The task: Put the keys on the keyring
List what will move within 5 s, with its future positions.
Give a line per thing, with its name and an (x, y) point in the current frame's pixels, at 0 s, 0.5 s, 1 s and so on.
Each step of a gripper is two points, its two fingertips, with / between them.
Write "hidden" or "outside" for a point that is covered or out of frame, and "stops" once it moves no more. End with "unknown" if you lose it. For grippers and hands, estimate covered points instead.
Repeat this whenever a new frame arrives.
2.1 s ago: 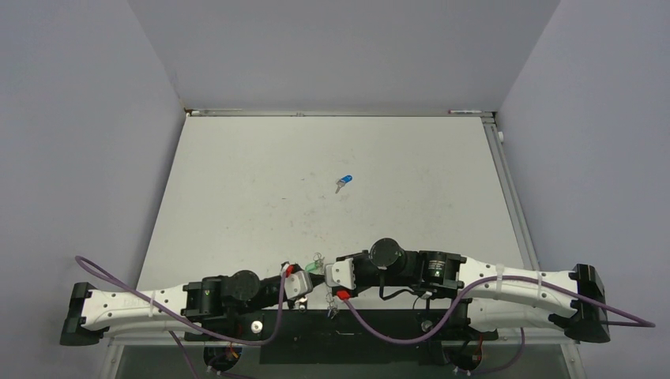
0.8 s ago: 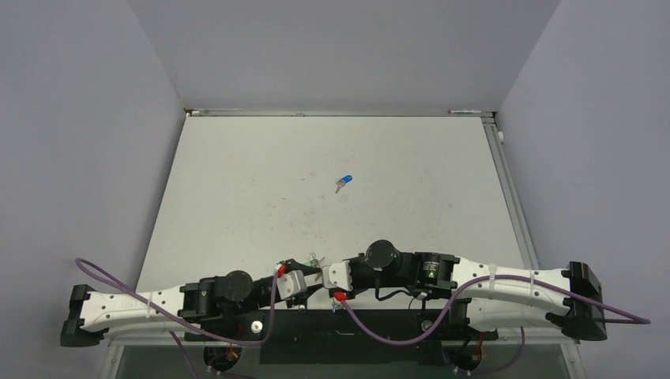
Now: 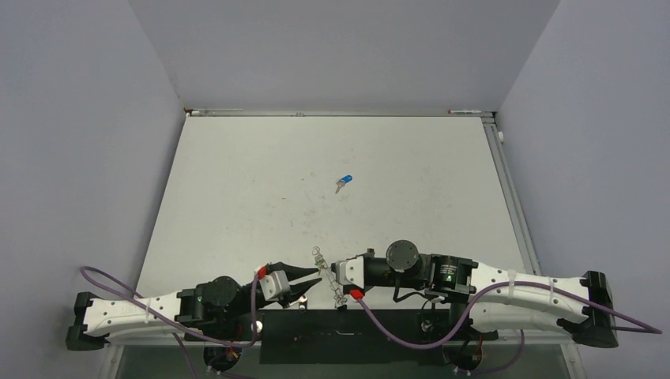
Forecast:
large metal keyring: (330, 277) (329, 278) (327, 278) (330, 280) (329, 281) (327, 281) (325, 280) (322, 280) (313, 282) (309, 288) (306, 296)
robot's left gripper: (318, 269)/(321, 277) (322, 269)/(325, 275) (324, 268)/(326, 274) (325, 268)/(327, 274) (326, 270)/(327, 272) (325, 272)/(326, 274) (321, 270)/(322, 272) (320, 273)/(321, 275) (307, 269)/(308, 271) (298, 272)/(299, 274) (300, 275)/(301, 277)
robot's right gripper: (331, 269)/(331, 265) (330, 271)/(330, 267) (330, 273)/(329, 269) (328, 273)/(328, 269) (328, 274)/(328, 271) (326, 279)/(326, 262) (327, 254)/(335, 231) (334, 190)/(350, 183) (329, 183)/(340, 179) stops

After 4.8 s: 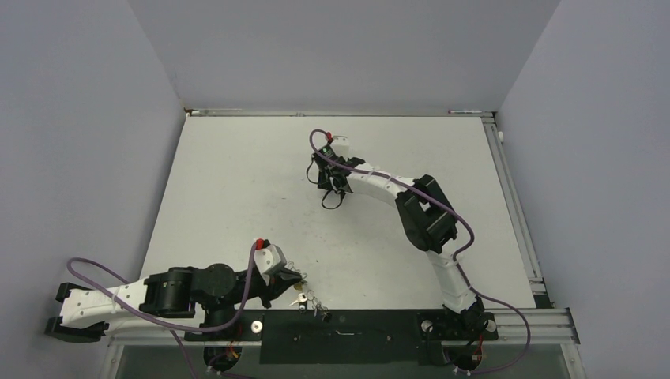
large metal keyring: (307, 292) (305, 301) (303, 309) (301, 313) (301, 313) (300, 313) (298, 315) (296, 316) (296, 316) (309, 279) (342, 241)
robot's left gripper: (300, 275)/(301, 277) (300, 276)/(301, 278) (301, 276)/(302, 278) (299, 269)/(301, 272) (270, 235)/(295, 253) (266, 237)/(291, 253) (266, 237)/(291, 252) (265, 236)/(291, 251) (265, 235)/(291, 250) (264, 234)/(290, 248) (270, 233)/(295, 245)
robot's right gripper: (326, 184)/(336, 184) (328, 178)/(338, 179) (332, 179)/(338, 180) (325, 193)/(339, 191) (319, 267)/(337, 250) (313, 295)/(329, 279) (310, 297)/(327, 279) (307, 301)/(325, 282) (303, 302)/(322, 283) (320, 260)/(337, 250) (370, 211)/(387, 205)

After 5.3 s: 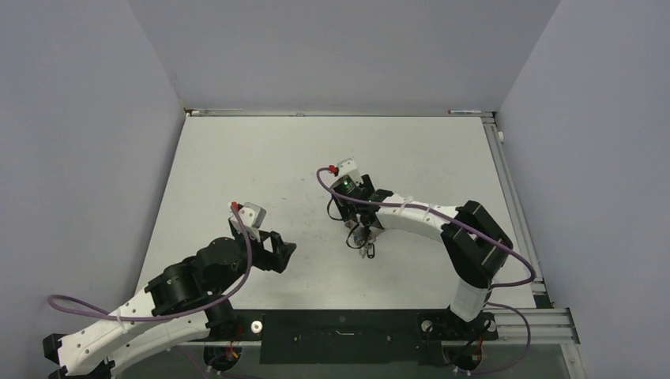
large metal keyring: (361, 221) (362, 222) (359, 225) (350, 239) stops
robot's left gripper: (269, 233)/(294, 243) (267, 232)/(292, 242) (271, 236)/(293, 244) (298, 247)/(315, 256) (317, 250)/(327, 258) (337, 249)/(343, 256) (341, 251)/(345, 256) (339, 252)/(344, 257) (334, 246)/(343, 255) (331, 253)/(339, 260) (338, 254)/(340, 255)
robot's right gripper: (351, 208)/(369, 200) (351, 215)/(367, 210) (341, 221)/(356, 215) (341, 239)/(355, 231) (362, 214)/(380, 209) (368, 221)/(386, 216) stops

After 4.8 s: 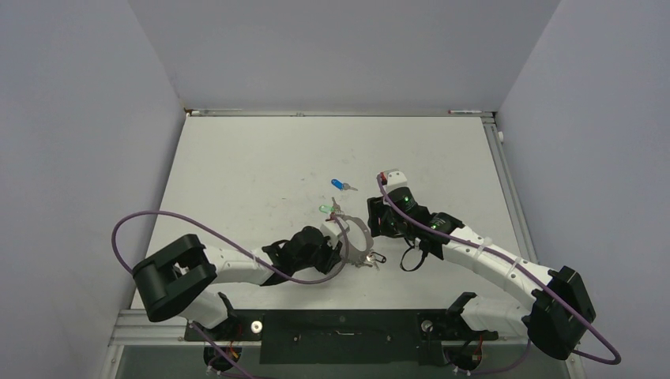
large metal keyring: (352, 240) (348, 242) (344, 245) (342, 246) (336, 248) (335, 249) (336, 246) (337, 243) (334, 242) (328, 250) (326, 254)
key with green tag: (330, 207) (330, 209) (329, 211) (327, 213) (324, 218) (323, 219) (323, 216) (323, 212) (321, 213) (311, 223) (307, 228)
robot's left gripper: (336, 253)/(340, 257) (336, 253)/(337, 254) (328, 250)/(330, 252) (327, 247)/(329, 248) (324, 241)/(326, 242) (324, 243)/(325, 244) (324, 244)/(325, 245) (324, 244)/(325, 245) (310, 235)/(321, 245) (313, 241)/(323, 253) (323, 255)/(329, 267)
robot's right gripper: (370, 223)/(388, 218) (370, 223)/(388, 218) (368, 223)/(385, 218) (358, 225)/(373, 218) (345, 238)/(357, 227) (335, 268)/(350, 251) (330, 270)/(347, 254) (334, 253)/(340, 248) (336, 253)/(342, 248) (332, 260)/(337, 255) (332, 261)/(337, 257)

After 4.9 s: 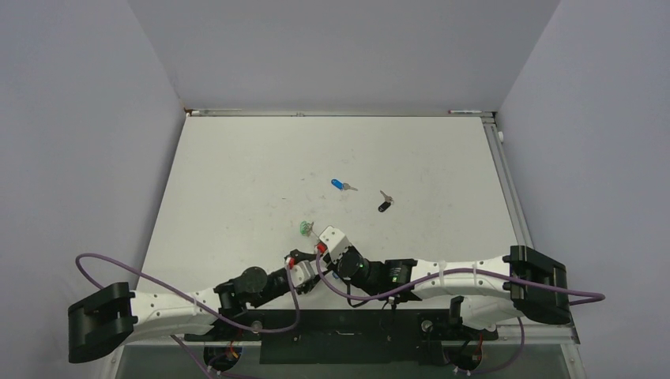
large metal keyring: (326, 254) (326, 254) (326, 254) (326, 254) (326, 255) (324, 259) (317, 264) (307, 269) (301, 275) (310, 276) (317, 261)
key with green tag: (307, 228) (307, 228) (307, 228) (306, 228) (306, 229) (306, 233) (306, 242) (304, 251) (304, 260) (310, 261) hidden
robot's left gripper: (323, 254)/(330, 267) (322, 250)/(328, 261) (322, 250)/(327, 258) (322, 249)/(326, 256) (325, 250)/(326, 251) (323, 248)/(324, 250) (313, 243)/(315, 245) (299, 252)/(300, 255) (290, 260)/(291, 262) (306, 264)/(307, 267) (310, 248)/(311, 249)
robot's right gripper: (332, 261)/(337, 256) (333, 262)/(337, 257) (333, 262)/(337, 257) (332, 263)/(336, 259) (332, 265)/(335, 260) (328, 267)/(336, 257) (335, 249)/(348, 232) (323, 253)/(331, 236) (315, 262)/(317, 245) (311, 263)/(311, 246) (339, 222)/(346, 210)

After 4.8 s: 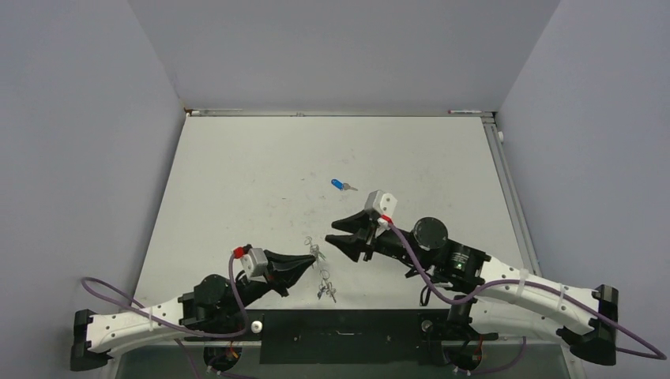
large metal keyring: (319, 267) (311, 249) (311, 262) (309, 254) (298, 244) stops
key with blue tag: (343, 185) (343, 185) (343, 185) hidden hidden hidden hidden hidden hidden (333, 220) (331, 222)
robot's left gripper: (313, 255)/(314, 257) (307, 240)/(309, 241) (306, 244)/(307, 245) (307, 241)/(308, 243) (291, 231)/(293, 232) stops
robot's right gripper: (326, 237)/(331, 224) (342, 213)/(351, 204) (344, 205)/(354, 197) (333, 185)/(348, 179) (331, 184)/(352, 181) (337, 184)/(349, 184) (339, 187)/(344, 187) (341, 186)/(343, 186) (343, 195)/(346, 194) (346, 229)/(359, 222) (337, 218)/(348, 215)

